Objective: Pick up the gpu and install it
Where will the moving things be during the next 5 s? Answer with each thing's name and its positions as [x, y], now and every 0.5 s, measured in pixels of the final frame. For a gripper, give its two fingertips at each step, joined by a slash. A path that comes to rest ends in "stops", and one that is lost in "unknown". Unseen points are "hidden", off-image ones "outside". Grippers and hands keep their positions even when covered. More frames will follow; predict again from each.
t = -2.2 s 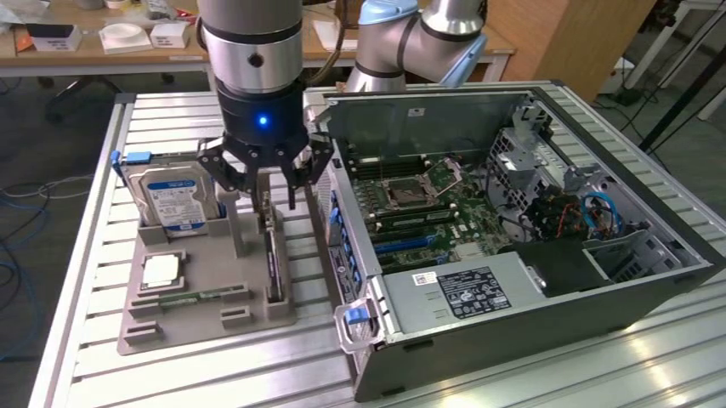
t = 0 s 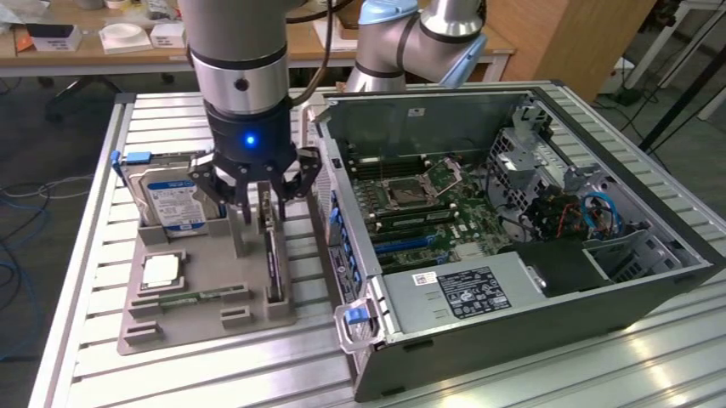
gripper: [281, 217]/[250, 220] [281, 220]/[250, 223] [281, 224]/[251, 227] [282, 228]/[252, 231] [282, 232]/[252, 235] [282, 234]/[253, 237] [282, 234]/[253, 237] [282, 236]/[253, 239] [283, 240]/[254, 243] [283, 244]/[254, 247] [284, 249]/[255, 253]

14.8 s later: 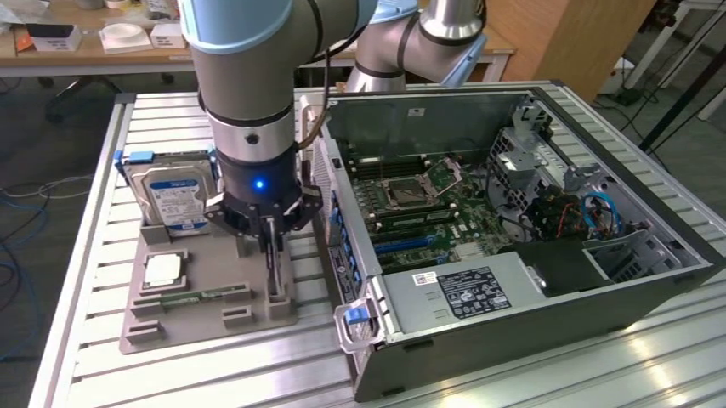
graphics card: [272, 244] [271, 239] [271, 234] [271, 229] [270, 224] [270, 219] [269, 215] [268, 210] [268, 205] [268, 201] [268, 198]
gripper: [278, 247]/[266, 249] [278, 242]/[265, 244] [278, 237]/[264, 239] [277, 233]/[264, 234] [277, 228]/[263, 229] [276, 223]/[262, 224] [276, 217]/[262, 219] [276, 213]/[261, 214] [275, 208]/[260, 210] [275, 204]/[260, 205] [274, 200]/[259, 201]

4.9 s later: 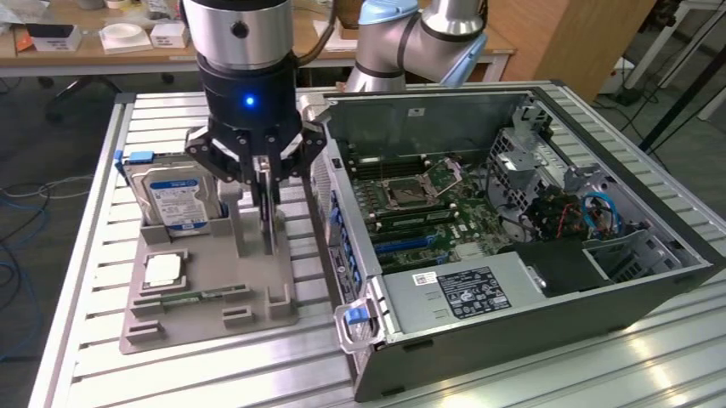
graphics card: [268, 198] [267, 194] [266, 190] [266, 186] [265, 182] [265, 178] [264, 174] [264, 169] [263, 164] [263, 159] [262, 157]
gripper: [274, 201]/[260, 202] [274, 196]/[259, 197] [274, 191]/[258, 192] [273, 186]/[258, 187] [273, 181]/[257, 182] [272, 177]/[256, 178] [272, 172]/[256, 174] [271, 167]/[255, 168] [271, 161]/[254, 162] [270, 155]/[253, 156] [270, 151]/[253, 152]

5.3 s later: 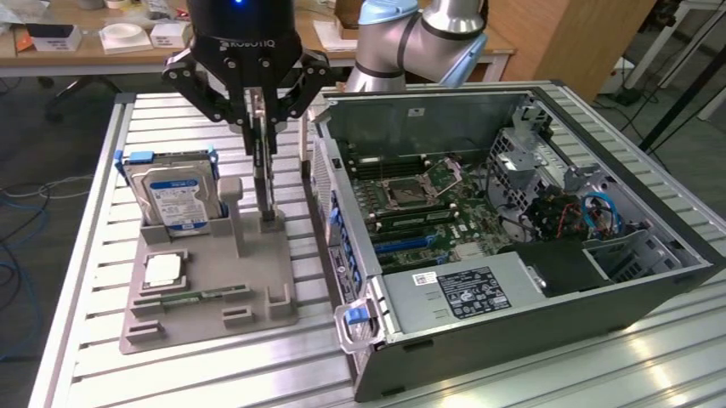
graphics card: [262, 156] [263, 156] [267, 154] [272, 153] [276, 151] [282, 149] [289, 148] [295, 147] [300, 147] [305, 146] [313, 145]
gripper: [270, 151]/[253, 151] [271, 150]/[254, 151] [275, 150]/[258, 151] [279, 150]/[262, 151] [284, 149]/[267, 150] [289, 149]/[272, 150] [294, 148]/[278, 149] [299, 148]/[283, 149] [305, 147]/[288, 148] [310, 147]/[294, 148] [316, 146]/[300, 147]

